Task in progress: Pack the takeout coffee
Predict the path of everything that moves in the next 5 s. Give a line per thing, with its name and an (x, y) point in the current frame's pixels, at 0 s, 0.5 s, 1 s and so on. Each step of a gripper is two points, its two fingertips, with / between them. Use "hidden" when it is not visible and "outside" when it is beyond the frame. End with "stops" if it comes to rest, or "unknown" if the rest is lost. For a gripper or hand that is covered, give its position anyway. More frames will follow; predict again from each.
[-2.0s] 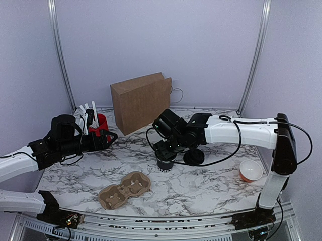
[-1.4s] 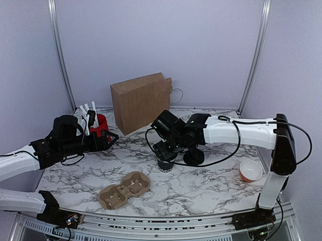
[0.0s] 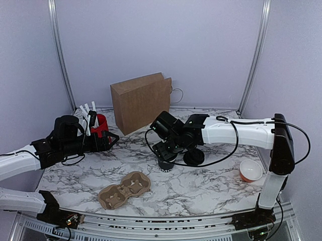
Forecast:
robot's left gripper: (104, 141)/(119, 138) (104, 141)/(119, 138) (105, 141)/(119, 139) (113, 141)/(127, 137) (131, 138)/(146, 135) (139, 138)/(153, 136) (149, 146)/(163, 147) (148, 140)/(162, 142) (150, 144)/(163, 146) (152, 145)/(165, 147) (154, 147)/(167, 149)
robot's right gripper: (158, 154)/(174, 145) (157, 155)/(174, 145) (158, 153)/(175, 143) (168, 140)/(185, 135) (186, 138)/(197, 139) (182, 140)/(191, 142) (182, 144)/(190, 145) (182, 152)/(189, 153) (181, 152)/(187, 153) (179, 152)/(186, 153) (179, 150)/(185, 152)

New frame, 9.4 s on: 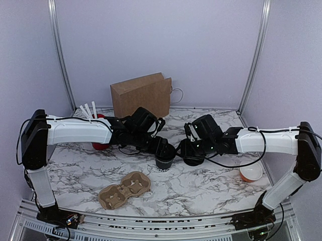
robot's left gripper: (157, 149)/(170, 152) (157, 149)/(170, 152) (157, 149)/(169, 152) (157, 149)/(169, 152) (156, 149)/(169, 152) (157, 149)/(169, 152) (157, 144)/(170, 147) (154, 140)/(167, 142) (152, 140)/(162, 142) (154, 142)/(161, 142) (155, 143)/(161, 143)
robot's right gripper: (175, 153)/(182, 154) (175, 153)/(182, 154) (174, 153)/(180, 153) (174, 152)/(180, 153) (174, 148)/(180, 149) (175, 142)/(181, 143) (175, 141)/(182, 142) (174, 141)/(180, 142) (174, 140)/(179, 141) (173, 143)/(178, 144) (171, 146)/(176, 146)

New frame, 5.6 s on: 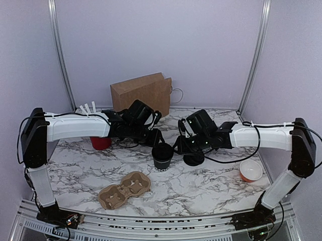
robot's right gripper: (172, 150)/(177, 150) (174, 148)/(180, 148) (174, 144)/(179, 145) (173, 147)/(177, 147) (172, 146)/(176, 146) (172, 147)/(175, 147) (172, 148)/(174, 149) (170, 153)/(172, 153) stops

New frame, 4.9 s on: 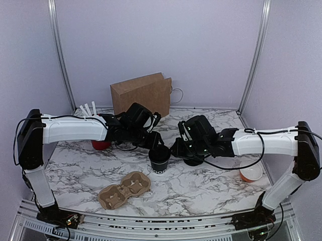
robot's left gripper: (157, 144)/(163, 145) (152, 143)/(159, 144) (148, 149)/(155, 150) (150, 151)/(155, 151) (151, 150)/(156, 151) (151, 150)/(156, 151) (151, 149)/(156, 150) (151, 149)/(156, 149) (152, 148)/(157, 149) (152, 144)/(159, 144) (144, 151)/(151, 152)
robot's right gripper: (169, 151)/(172, 151) (173, 147)/(176, 148) (170, 144)/(173, 144) (169, 147)/(172, 148) (169, 149)/(170, 149) (169, 149)/(169, 149) (169, 151)/(169, 151) (168, 153)/(168, 153) (169, 156)/(169, 156) (170, 153)/(172, 153) (172, 144)/(175, 144)

